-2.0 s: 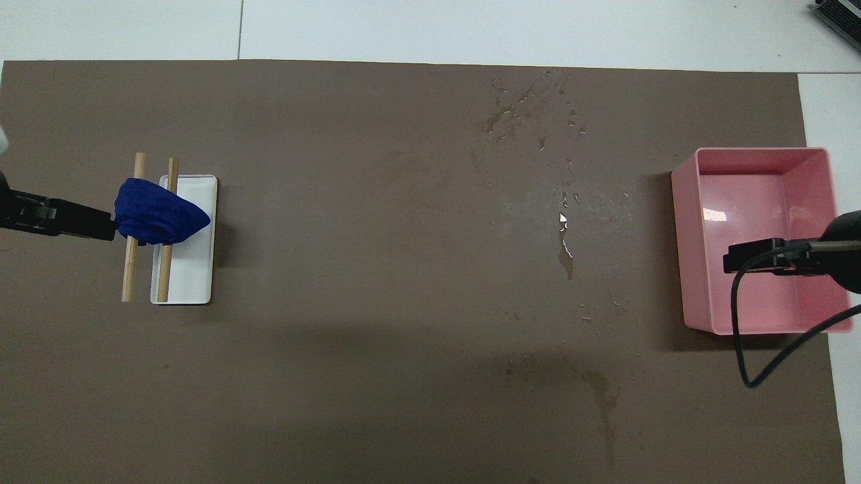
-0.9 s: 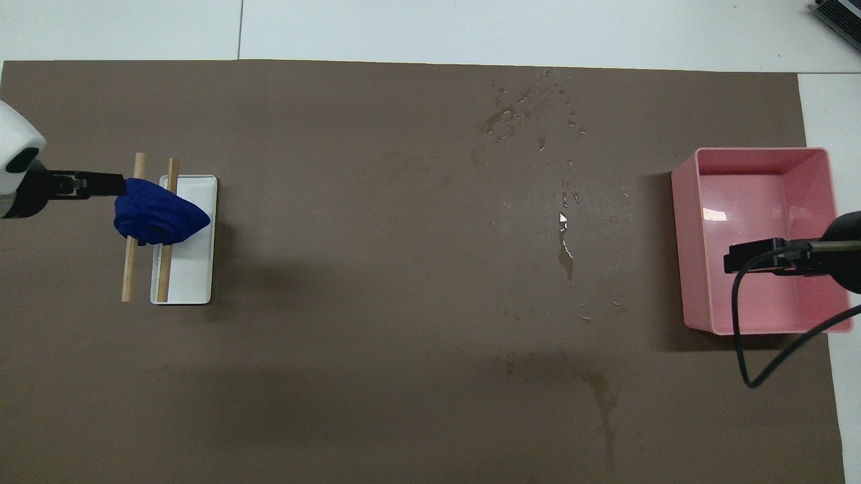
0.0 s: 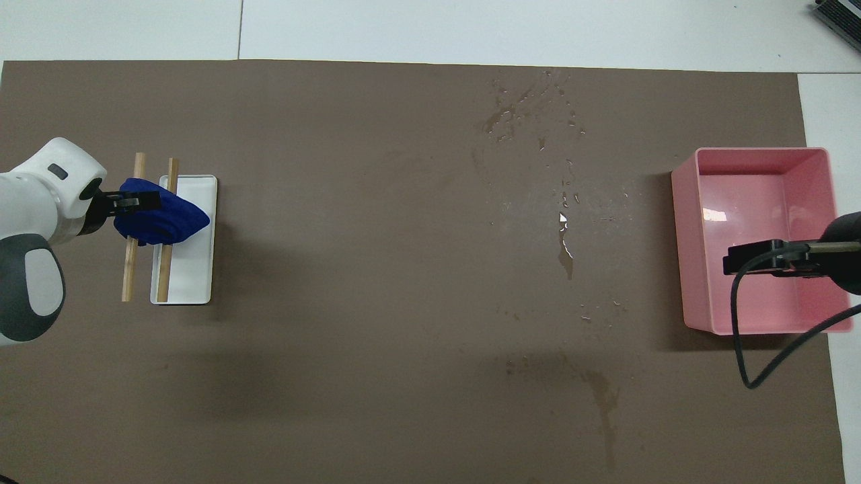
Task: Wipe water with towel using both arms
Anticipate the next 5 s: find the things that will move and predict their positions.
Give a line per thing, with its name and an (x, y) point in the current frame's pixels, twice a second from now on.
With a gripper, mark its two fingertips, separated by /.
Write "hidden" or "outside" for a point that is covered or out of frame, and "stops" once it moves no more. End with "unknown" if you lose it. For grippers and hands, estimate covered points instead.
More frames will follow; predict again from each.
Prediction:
blue towel: (159, 212) (159, 210) (155, 208) (164, 205) (243, 203) (384, 226) (476, 254) (528, 264) (525, 257) (524, 264) (521, 270)
robot's left gripper: (154, 197)/(108, 202) (142, 196)/(123, 199) (136, 195)/(119, 197) (134, 188)/(124, 192) (221, 180)/(215, 189) (378, 197)/(375, 209) (471, 234)/(470, 247) (518, 248)/(517, 261) (509, 230)/(509, 243) (510, 240)/(510, 252) (511, 244)/(511, 257)
robot's right gripper: (803, 269)/(728, 266) (802, 270)/(728, 267) (802, 270)/(728, 267) (800, 275)/(726, 272) (774, 300)/(707, 287) (666, 305)/(623, 263) (560, 283)/(543, 225) (539, 261)/(535, 199) (518, 284)/(509, 225) (518, 278)/(507, 239) (513, 264)/(511, 257)

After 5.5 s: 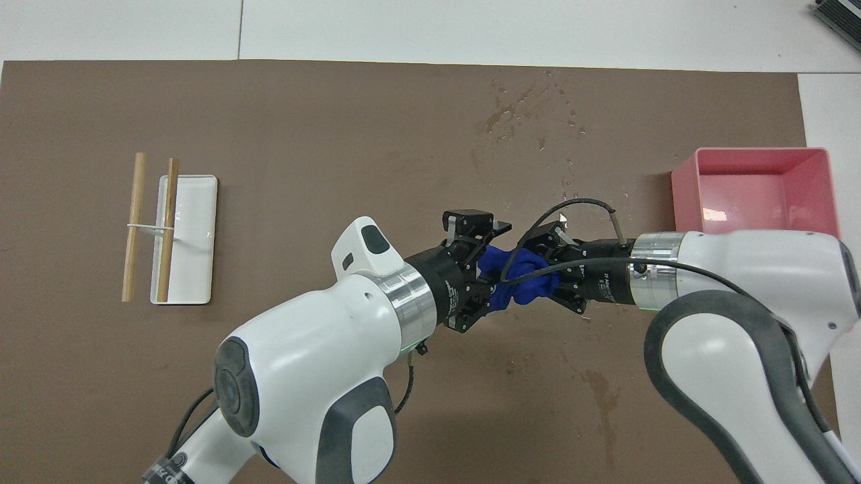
blue towel: (518, 276) (531, 294) (544, 286) (545, 277) (545, 255) (551, 226) (554, 210) (549, 213) (544, 229) (543, 266) (550, 291)
robot's left gripper: (505, 222)/(504, 263) (412, 154)/(395, 216) (294, 162)/(242, 194) (164, 192)/(97, 189) (126, 213)/(51, 209) (133, 228)/(59, 221) stops
robot's right gripper: (514, 271)/(510, 264) (553, 277)/(546, 274) (583, 250)/(576, 251) (575, 238)/(568, 239) (567, 197)/(561, 198) (586, 157)/(580, 158) (590, 144)/(584, 145) (550, 148)/(544, 148) (544, 184)/(538, 184) (561, 242)/(555, 242) (574, 278)/(568, 278)

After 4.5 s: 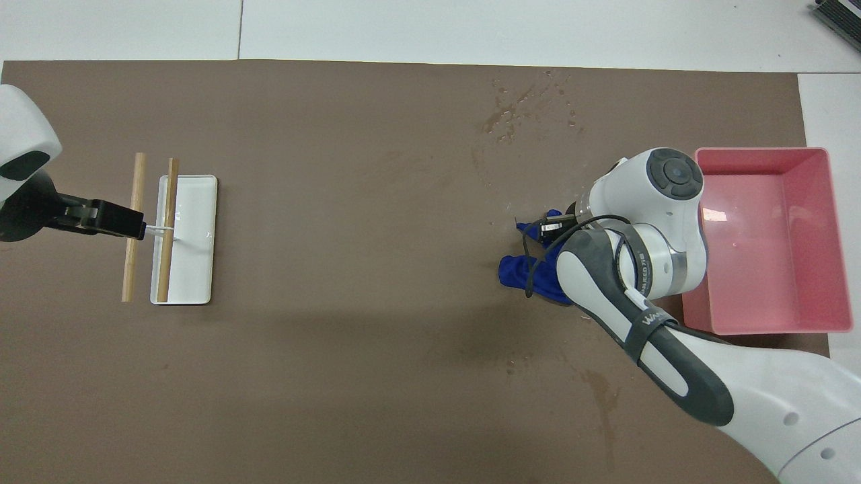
blue towel: (542, 263) (551, 290) (537, 304) (524, 314) (565, 299) (725, 272) (807, 314) (801, 282) (785, 261) (750, 261) (748, 261)
robot's right gripper: (559, 238)/(554, 238) (573, 276)/(567, 276) (570, 295)/(564, 295) (520, 297)/(514, 296) (589, 256)/(583, 256) (773, 263)/(765, 265) outside outside outside outside outside/(798, 262)

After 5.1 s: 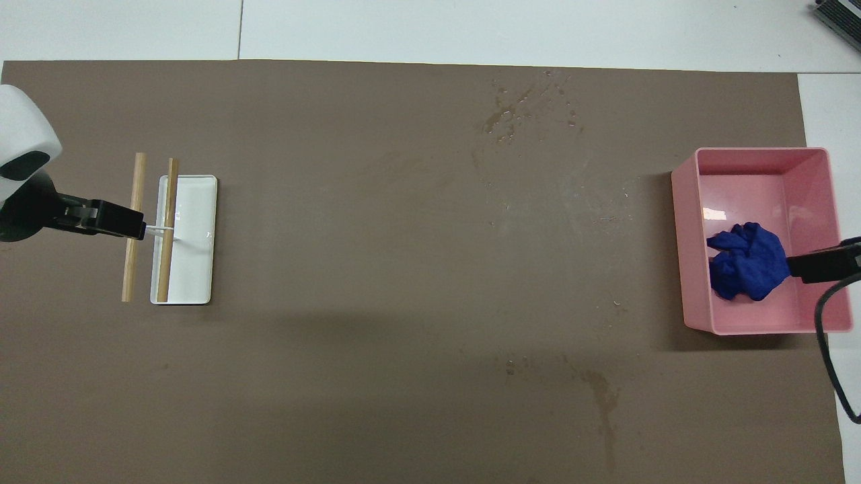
robot's right gripper: outside/(796, 266) (847, 244)/(768, 261) (818, 225)/(741, 239) (812, 211)/(734, 228) (819, 230)/(742, 244) (832, 235)/(754, 247) (837, 235)/(758, 247) (829, 234)/(752, 247) (828, 234)/(750, 246) (826, 235)/(749, 247) (811, 233)/(736, 244)

